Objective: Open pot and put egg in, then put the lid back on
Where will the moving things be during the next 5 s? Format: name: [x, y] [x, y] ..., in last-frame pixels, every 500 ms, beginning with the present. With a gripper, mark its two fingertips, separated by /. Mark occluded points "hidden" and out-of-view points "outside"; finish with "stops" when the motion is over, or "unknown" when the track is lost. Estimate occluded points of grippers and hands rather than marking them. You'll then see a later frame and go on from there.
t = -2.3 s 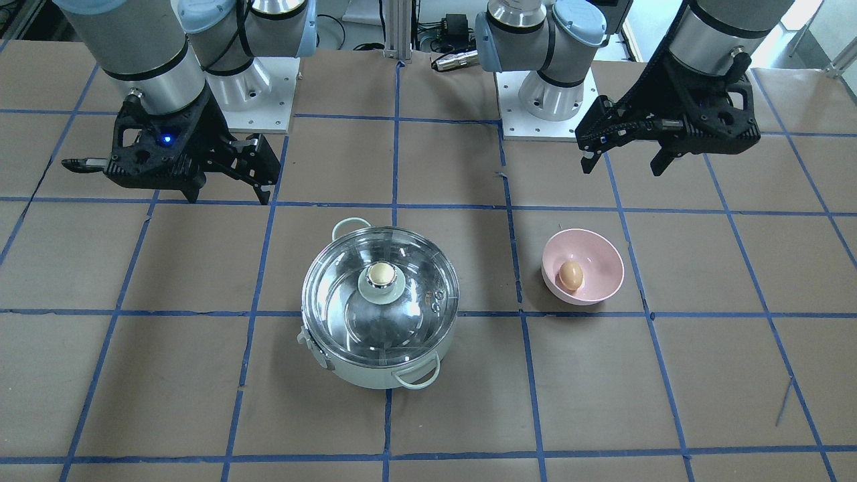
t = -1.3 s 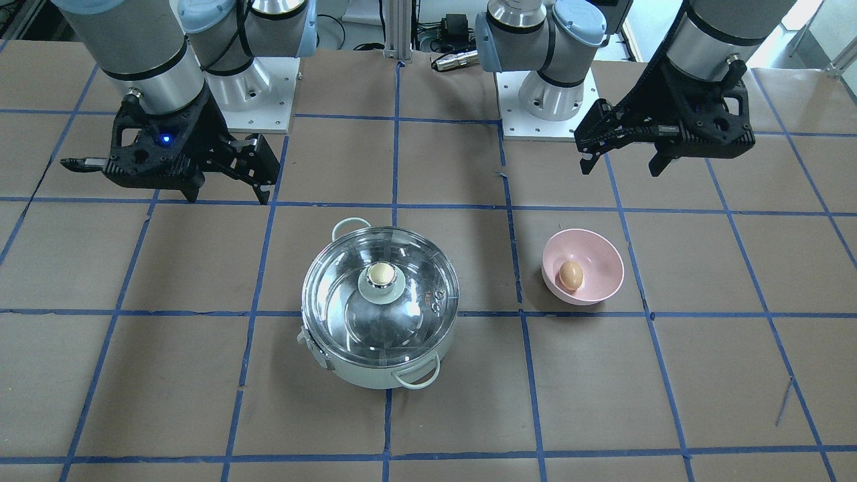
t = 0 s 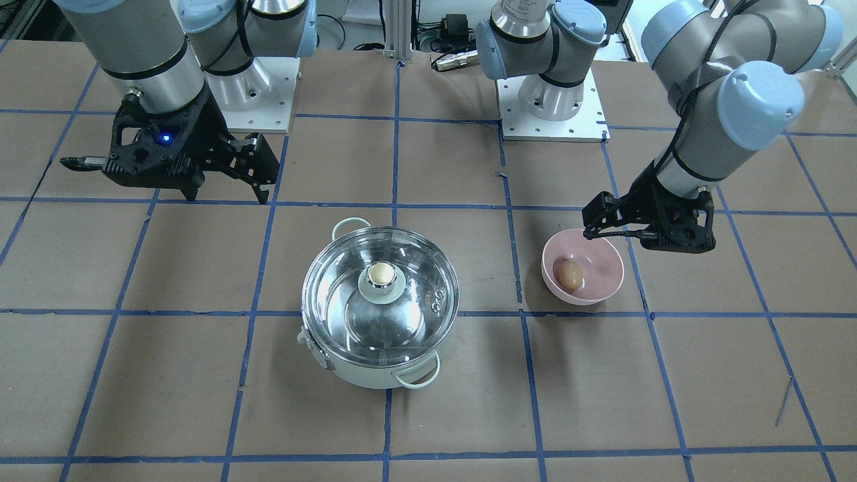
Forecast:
robot's left gripper: [640, 242]/[589, 238] [624, 269]/[574, 261] [617, 263]/[570, 255] [613, 264]/[566, 256] [606, 267]/[560, 265] [595, 266]/[552, 270] [594, 266]/[552, 273] [591, 266]/[551, 274] [587, 271]/[549, 280] [586, 275]/[548, 283] [589, 278]/[552, 286]
robot's right gripper: [260, 201]/[194, 198] [259, 201]/[192, 198] [259, 201]/[192, 197] [260, 201]/[194, 197] [263, 201]/[198, 197] [262, 201]/[197, 198] [274, 209]/[207, 207] [347, 244]/[283, 242] [394, 285]/[336, 282] [410, 285]/[353, 283] [406, 285]/[359, 284]

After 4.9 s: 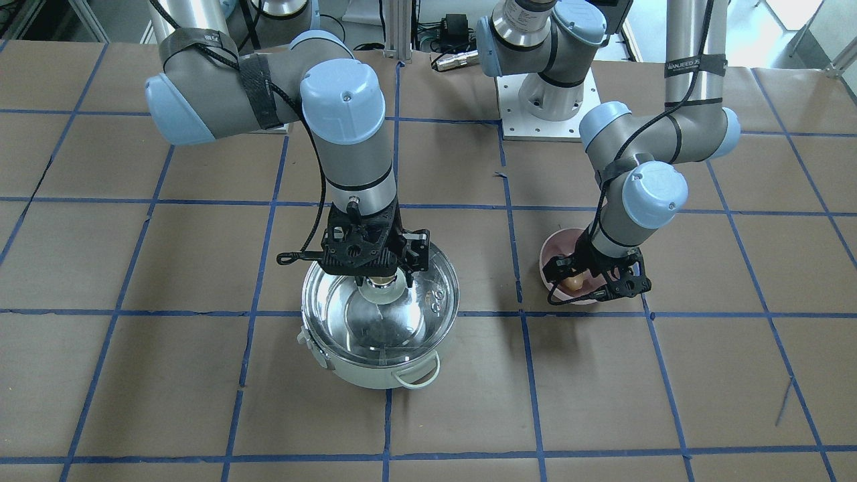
glass lid with knob: [380, 293] [352, 284] [324, 274] [273, 256] [229, 243] [215, 247] [202, 250] stops
brown egg: [574, 281] [576, 281] [577, 281] [582, 283] [575, 282] [541, 277] [506, 271] [468, 279] [430, 289] [421, 293] [418, 296]
robot's left gripper: [588, 277]/[551, 286] [589, 281]/[555, 289] [580, 284]/[562, 288] [583, 285]/[564, 289] [594, 286]/[574, 290] [587, 288]/[565, 291] [530, 284]/[503, 282] [470, 290]/[443, 287] [437, 300]/[411, 297] [428, 306]/[403, 304] [430, 307]/[405, 305]
robot's right gripper: [408, 285]/[357, 283] [391, 283]/[360, 281] [357, 264]/[324, 261] [262, 233]/[227, 229] [243, 230]/[207, 226] [232, 233]/[196, 230] [211, 238]/[175, 235] stops

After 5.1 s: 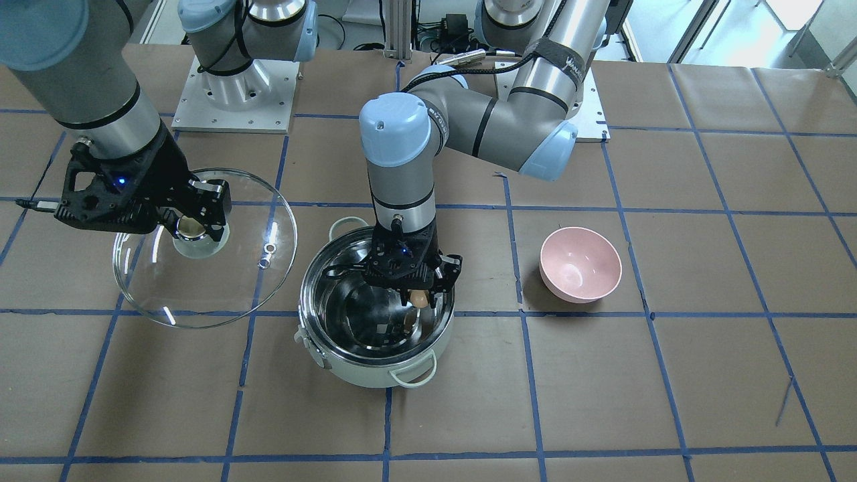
glass lid with knob: [205, 246] [205, 246] [236, 240] [272, 234] [313, 245] [353, 258] [379, 269] [380, 278] [380, 285] [379, 291] [379, 296]
brown egg: [418, 296] [413, 317] [416, 321] stops
robot's left gripper: [430, 307]/[405, 305] [461, 308]/[407, 303] [560, 257]/[497, 255] [614, 171]/[552, 168] [633, 156]/[568, 151] [641, 154]/[576, 150] stops
robot's right gripper: [214, 237]/[179, 234] [214, 237]/[179, 234] [218, 236]/[183, 233] [276, 224]/[242, 220] [336, 230]/[303, 226] [379, 247]/[347, 245] [395, 255]/[363, 254] [396, 266]/[365, 265] [395, 275]/[363, 275] [393, 281]/[361, 281] [392, 284]/[361, 283]

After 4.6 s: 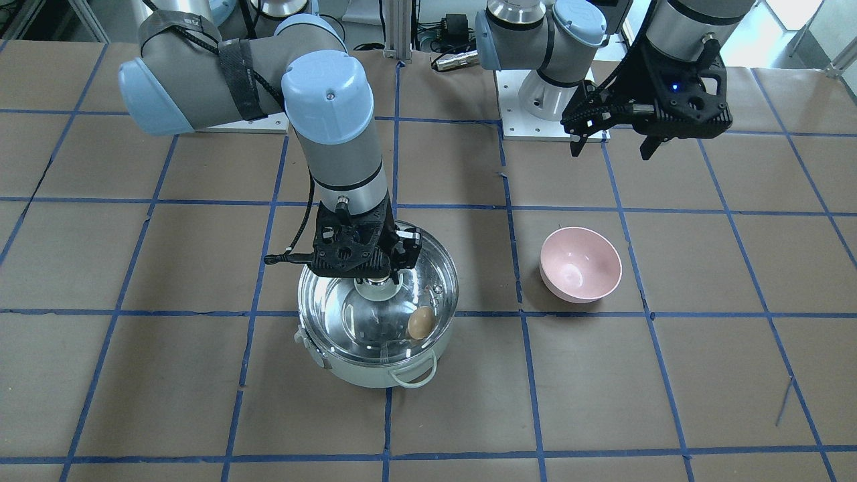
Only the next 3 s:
robot's right gripper: [393, 282]/[361, 281] [393, 285]/[361, 285] [393, 286]/[359, 285] [395, 286]/[357, 285] [342, 301]/[300, 296] [225, 284]/[181, 272] [204, 218]/[144, 202]

